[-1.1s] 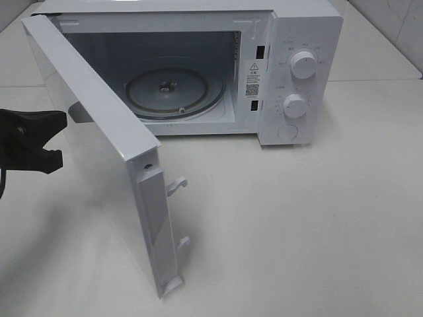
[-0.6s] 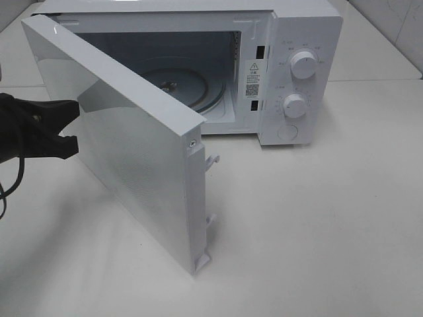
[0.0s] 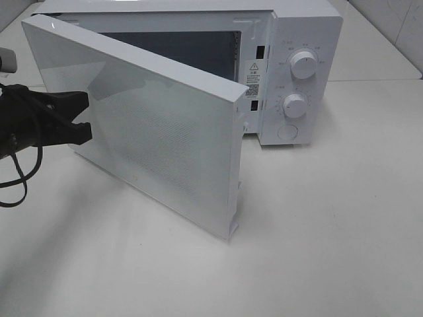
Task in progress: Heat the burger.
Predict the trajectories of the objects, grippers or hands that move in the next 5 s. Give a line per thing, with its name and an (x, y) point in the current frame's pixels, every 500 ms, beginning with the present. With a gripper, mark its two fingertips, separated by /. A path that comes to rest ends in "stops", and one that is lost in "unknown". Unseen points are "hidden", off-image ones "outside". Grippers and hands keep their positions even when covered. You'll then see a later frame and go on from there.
white microwave door: (147, 122) (156, 110) (161, 100) (161, 90) (161, 85) (160, 83) stops
black robot gripper: (87, 100)/(91, 132) (93, 88)/(102, 117) (100, 87)/(114, 112) (103, 69)/(122, 94) (122, 65)/(143, 93) (148, 67)/(169, 98) (180, 60)/(200, 95) (193, 60)/(217, 93) (221, 79)/(243, 116) (214, 133)/(228, 167) (143, 155)/(146, 185)

